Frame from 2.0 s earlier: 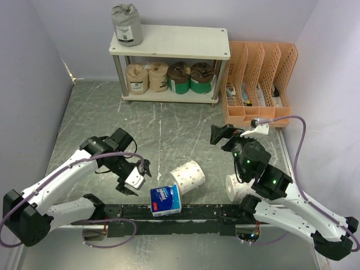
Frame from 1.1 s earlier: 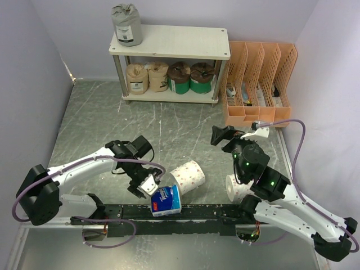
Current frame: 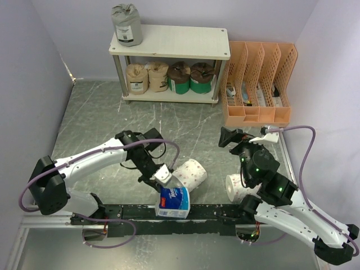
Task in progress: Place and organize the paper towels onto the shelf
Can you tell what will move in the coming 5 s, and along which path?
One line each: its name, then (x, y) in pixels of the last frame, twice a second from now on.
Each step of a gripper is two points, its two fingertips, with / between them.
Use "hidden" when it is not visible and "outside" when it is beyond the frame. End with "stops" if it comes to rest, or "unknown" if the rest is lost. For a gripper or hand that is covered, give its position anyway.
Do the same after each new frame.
blue Tempo wrapped paper roll: (173, 201) (185, 171) (181, 152) (175, 143) (170, 150) (169, 140) (175, 99) (169, 64) (163, 47) (155, 35) (159, 31)
robot's left gripper: (161, 192)/(161, 192) (176, 161)/(176, 161) (180, 117)/(180, 117) (168, 140)/(168, 140) (167, 144)/(167, 144) (168, 125)/(168, 125) (174, 86)/(174, 86) (160, 47)/(160, 47) (157, 27)/(157, 27) (151, 14)/(151, 14) (152, 10)/(152, 10)
robot's right gripper: (223, 127)/(244, 132) (218, 127)/(239, 131) (218, 126)/(238, 131) (221, 126)/(241, 131) (220, 126)/(241, 132) (219, 127)/(240, 132) (216, 128)/(237, 132) (215, 128)/(236, 132) (214, 128)/(235, 132) (212, 128)/(234, 131) (210, 124)/(232, 126)

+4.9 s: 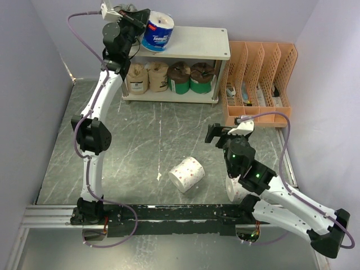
blue Tempo wrapped paper roll: (158, 32) (166, 31) stops
white dotted paper roll: (187, 174) (187, 174) (187, 174) (187, 174) (187, 174) (189, 174) (195, 173) (208, 148) (202, 90) (194, 33) (192, 32)
robot's left gripper: (152, 10)/(152, 10) (153, 11)/(160, 9) (138, 4)/(159, 13) (153, 143)/(152, 160) (171, 154)/(165, 172) (182, 165)/(175, 180) (184, 172)/(183, 172) (194, 148)/(194, 149) (198, 98)/(199, 97) (187, 39)/(188, 38) (189, 42)/(189, 41)
robot's right gripper: (210, 124)/(232, 127) (210, 121)/(232, 123) (211, 119)/(232, 122) (219, 122)/(238, 125) (221, 122)/(240, 126) (222, 123)/(241, 127) (228, 125)/(247, 130) (225, 125)/(245, 129) (228, 122)/(246, 127) (227, 127)/(244, 133) (227, 128)/(244, 134)

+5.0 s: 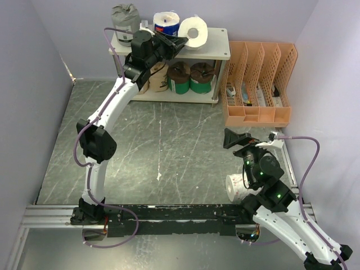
white dotted paper roll: (192, 33) (192, 25) stops
white dotted paper roll: (243, 187) (243, 187) (243, 187) (243, 187) (243, 187) (243, 187) (234, 178) (210, 154) (185, 155) (178, 152) (175, 150)
robot's left gripper: (188, 42)/(189, 40) (182, 34)/(189, 21) (132, 50)/(152, 53) (116, 110)/(136, 118) (107, 112)/(128, 118) (105, 112)/(126, 118) (104, 113)/(125, 119) (103, 117)/(124, 123) (96, 118)/(118, 123) (95, 119)/(117, 123) (93, 121)/(114, 124)
robot's right gripper: (227, 128)/(244, 134) (226, 128)/(244, 134) (213, 153)/(236, 155) (220, 181)/(242, 176) (220, 183)/(235, 178) (229, 179)/(235, 177) (232, 177)/(233, 177) (211, 150)/(212, 150) (179, 145)/(180, 145) (182, 127)/(191, 129) (183, 139)/(202, 141)

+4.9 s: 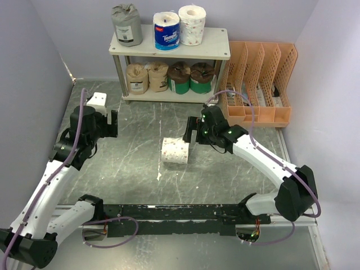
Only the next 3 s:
white dotted paper roll: (175, 150) (174, 149) (174, 140) (208, 77) (227, 44) (229, 31) (222, 30)
robot's right gripper: (184, 138)/(202, 140) (178, 145)/(191, 148) (180, 143)/(181, 143) (218, 59)/(220, 58) (210, 46)/(211, 45) (218, 28)/(219, 27) (213, 31)/(214, 30)

